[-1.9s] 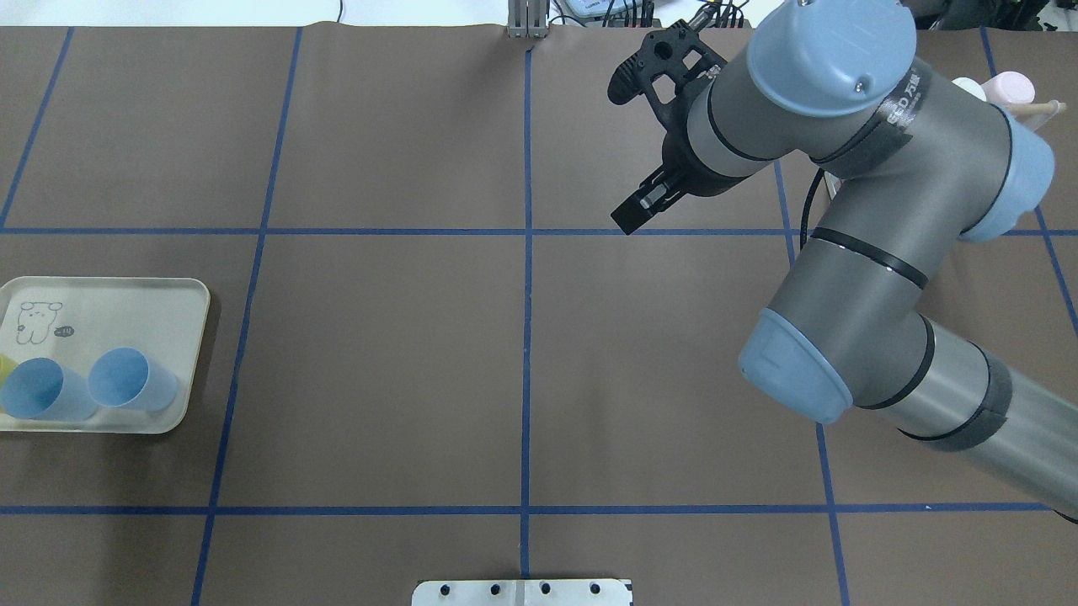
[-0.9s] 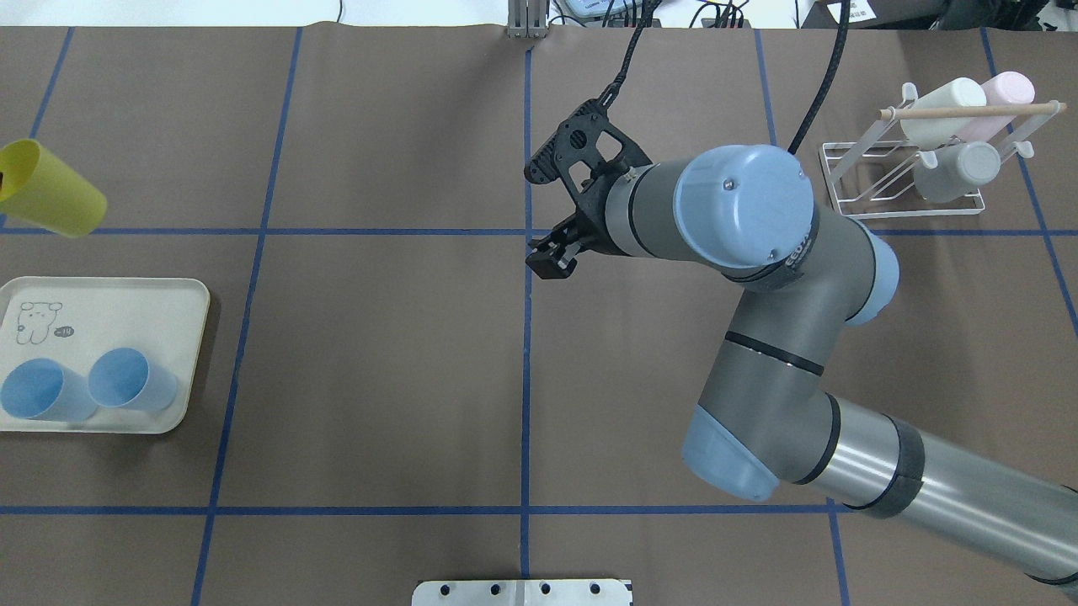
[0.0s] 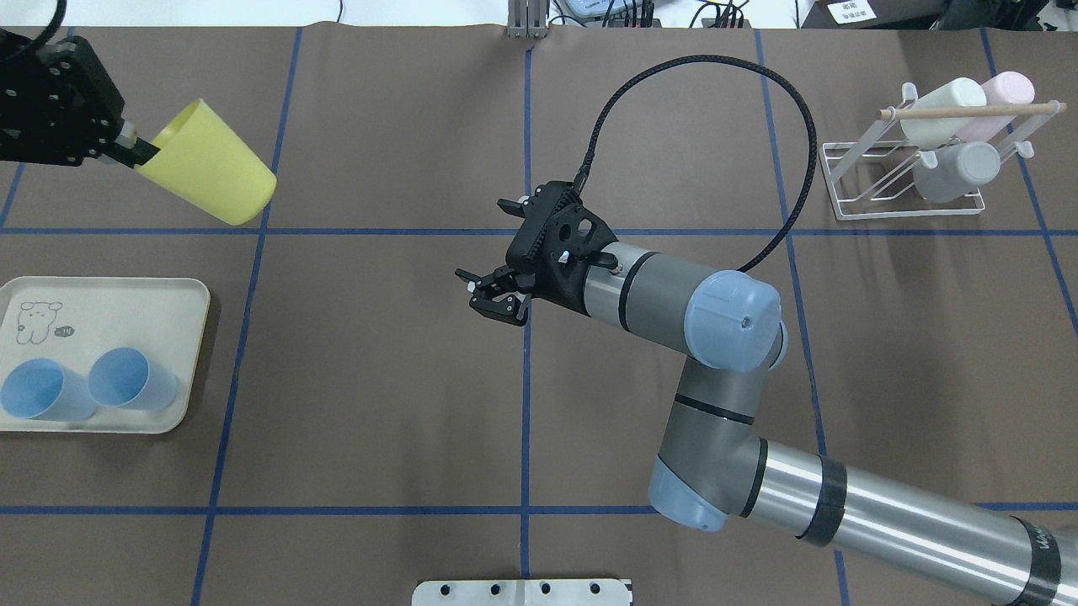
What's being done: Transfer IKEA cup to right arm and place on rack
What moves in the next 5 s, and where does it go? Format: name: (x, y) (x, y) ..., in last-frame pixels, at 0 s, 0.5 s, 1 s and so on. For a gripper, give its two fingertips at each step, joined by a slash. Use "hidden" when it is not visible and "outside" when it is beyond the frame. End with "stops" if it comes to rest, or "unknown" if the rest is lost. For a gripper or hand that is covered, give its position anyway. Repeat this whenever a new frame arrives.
yellow cup: (209, 162) (329, 176) (390, 190) (401, 200) (412, 207) (418, 206) (421, 205) (419, 207) (422, 206) (449, 185) (532, 135)
robot's left gripper: (158, 166)/(159, 165) (283, 184)/(285, 183) (345, 199)/(347, 198) (361, 210)/(363, 209) (368, 214)/(369, 213) (375, 212)/(377, 211) (379, 210)/(380, 209) (382, 208)/(384, 207) (363, 211)/(406, 182) (318, 200)/(382, 155) (222, 202)/(283, 179)
robot's right gripper: (461, 274)/(499, 210) (434, 279)/(477, 213) (418, 279)/(463, 212) (414, 278)/(460, 210) (413, 277)/(458, 209) (413, 277)/(458, 209) (412, 276)/(457, 207) (411, 264)/(448, 207) (417, 258)/(449, 207) (437, 235)/(471, 186) (529, 192)/(563, 146)

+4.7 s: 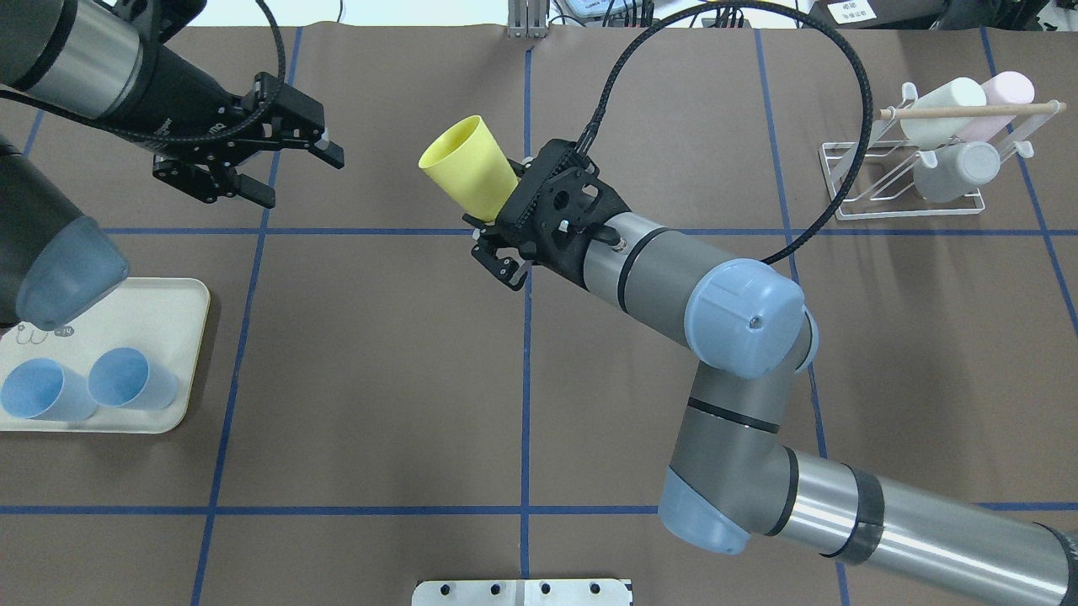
yellow cup: (470, 168) (589, 104) (715, 56) (840, 36) (932, 28) (932, 50) (926, 63) (923, 78) (914, 89) (903, 99) (895, 105)
robot's left gripper: (278, 198)/(340, 162) (179, 212)/(239, 202) (147, 225)/(207, 221) stops
robot's right gripper: (468, 219)/(501, 170) (595, 161)/(627, 114) (736, 93)/(754, 36) (905, 33)/outside (1007, 24)/outside (996, 41)/(969, 0) (987, 53)/(959, 14) (988, 63)/(959, 25) (981, 71)/(951, 35) (968, 79)/(937, 43) (959, 90)/(917, 41)

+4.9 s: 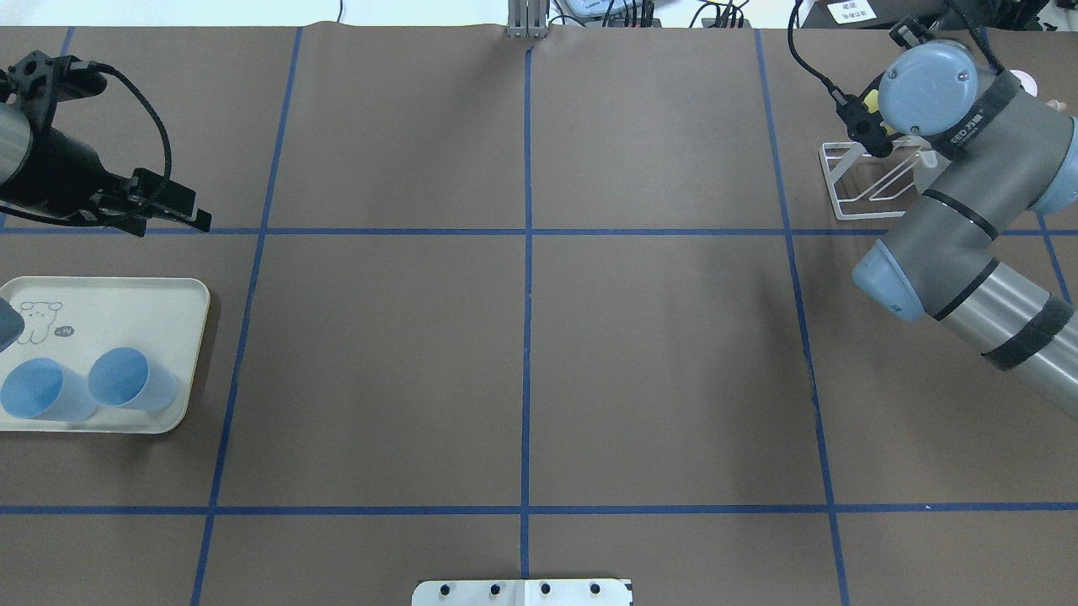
light blue cup: (47, 391) (47, 391) (47, 391) (47, 391) (47, 391) (47, 391) (47, 391) (47, 391) (47, 391) (49, 378) (39, 325)
robot's left gripper: (147, 228)/(207, 224) (147, 228)/(208, 223) (143, 227)/(204, 222) (102, 220)/(164, 220) outside/(45, 252) outside outside outside/(24, 382) outside/(25, 378) (27, 376)/(28, 376) outside
robot's right gripper: (959, 88)/(921, 43) (952, 84)/(910, 34) (914, 72)/(885, 11) (850, 108)/(863, 34) (741, 163)/(790, 105) (655, 211)/(708, 164) (631, 221)/(687, 174) (631, 223)/(687, 175) (633, 224)/(687, 176) (629, 225)/(684, 177) (605, 223)/(658, 173)

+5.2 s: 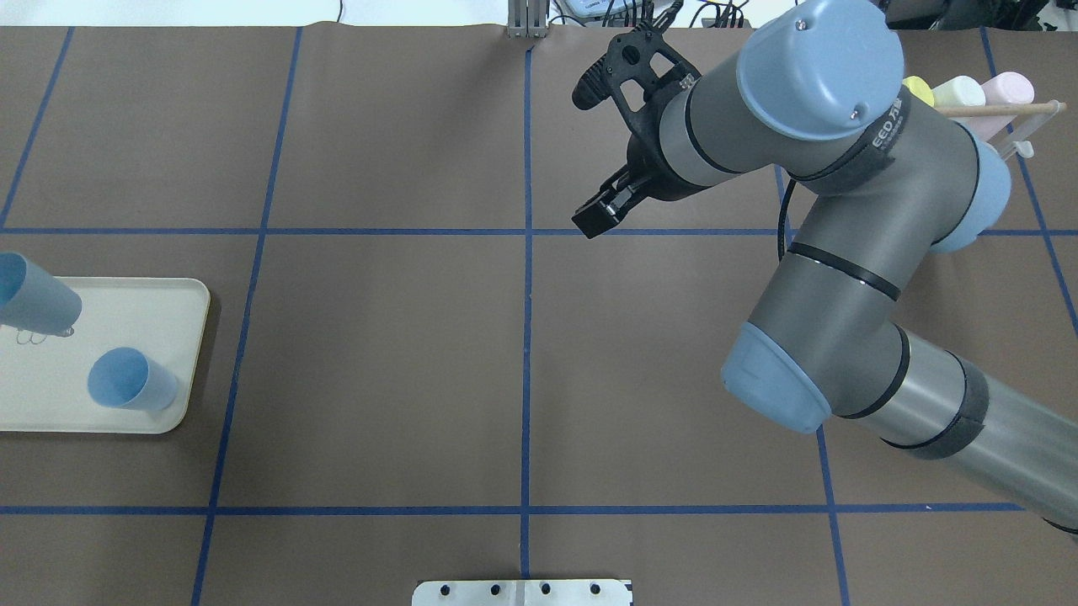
light blue cup: (32, 295) (100, 174) (201, 117) (304, 143) (361, 161) (390, 168) (410, 181) (417, 191) (423, 200) (428, 208) (432, 208)
robot's left gripper: outside (38, 178)/(39, 177) (143, 132)/(144, 131) (258, 162)/(260, 160) (309, 175)/(310, 174) (349, 186)/(350, 185) (365, 198)/(366, 197) (368, 204)/(369, 203) (372, 210)/(373, 208) (379, 221)/(380, 220) (384, 221)/(385, 219)
robot's right gripper: (584, 219)/(637, 167) (503, 230)/(549, 171) (461, 252)/(505, 189) (454, 263)/(495, 197) (440, 270)/(479, 199) (430, 275)/(468, 202) (426, 274)/(464, 200) (427, 272)/(466, 197) (427, 270)/(467, 195) (427, 268)/(466, 193) (427, 257)/(459, 196)

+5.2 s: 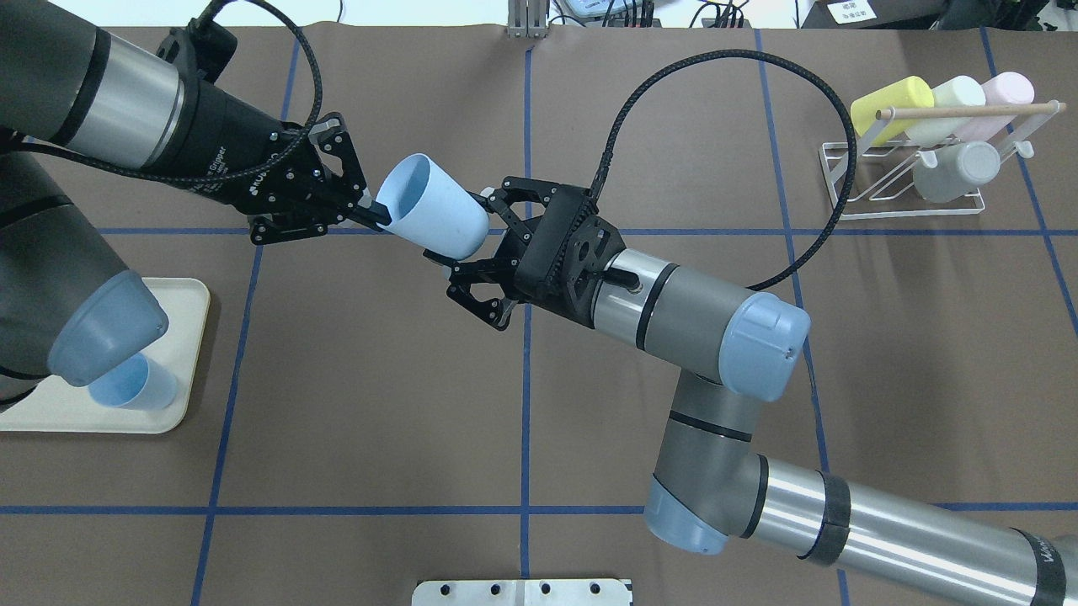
light blue cup: (433, 207) (445, 205) (500, 182) (555, 159) (670, 140) (744, 130) hidden (987, 134) (975, 142) (966, 133) (957, 128)
robot's left gripper: (385, 220)/(386, 218) (378, 222)/(393, 207) (310, 228)/(367, 176) (198, 231)/(254, 205) (77, 230)/(140, 230) (38, 231)/(102, 238) stops
robot's right gripper: (428, 252)/(455, 200) (434, 255)/(461, 203) (454, 246)/(480, 197) (551, 208)/(579, 160) (702, 176)/(721, 123) (856, 158)/(861, 100) (975, 150)/(963, 96) (1008, 158)/(990, 107) (1000, 160)/(975, 114) (997, 146)/(970, 103) (982, 139)/(955, 99)

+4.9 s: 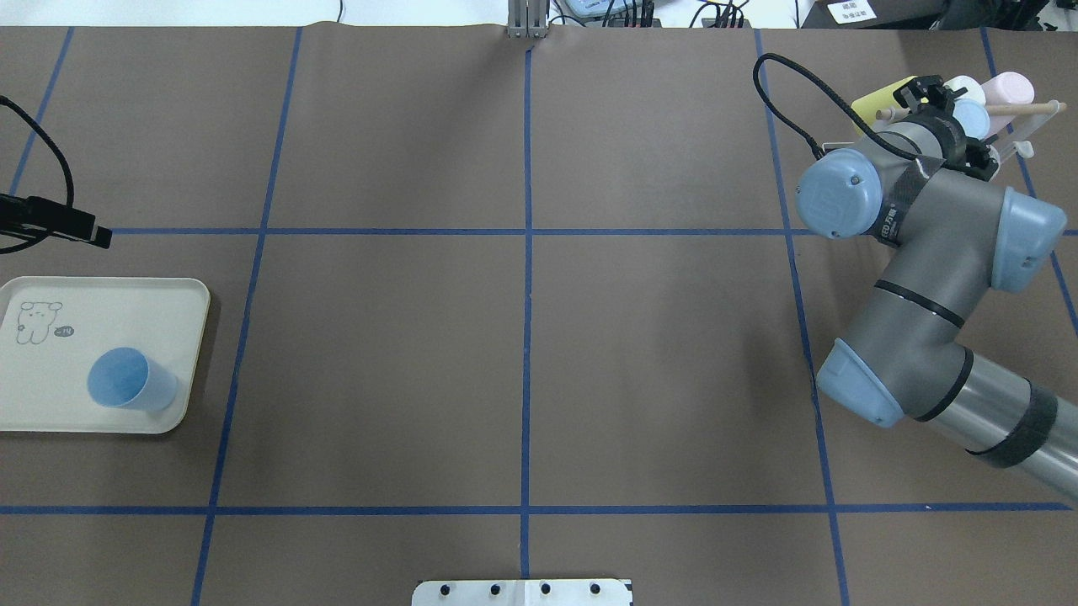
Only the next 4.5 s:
light blue cup: (958, 126) (951, 133) (939, 145) (920, 167) (913, 180) stops
robot's left gripper: (41, 233)/(106, 239) (43, 233)/(107, 240) (43, 233)/(108, 239) (43, 234)/(108, 239) (40, 236)/(105, 240) (32, 249)/(99, 256) (38, 304)/(106, 315) (54, 351)/(120, 363) (90, 366)/(119, 371) (106, 367)/(107, 367)
robot's right gripper: (986, 139)/(958, 98) (978, 142)/(951, 103) (972, 152)/(945, 113) (970, 161)/(936, 113) (915, 168)/(888, 111) (795, 222)/(800, 155) (654, 254)/(694, 201) (592, 292)/(639, 247) (591, 299)/(637, 253) (589, 302)/(635, 256)

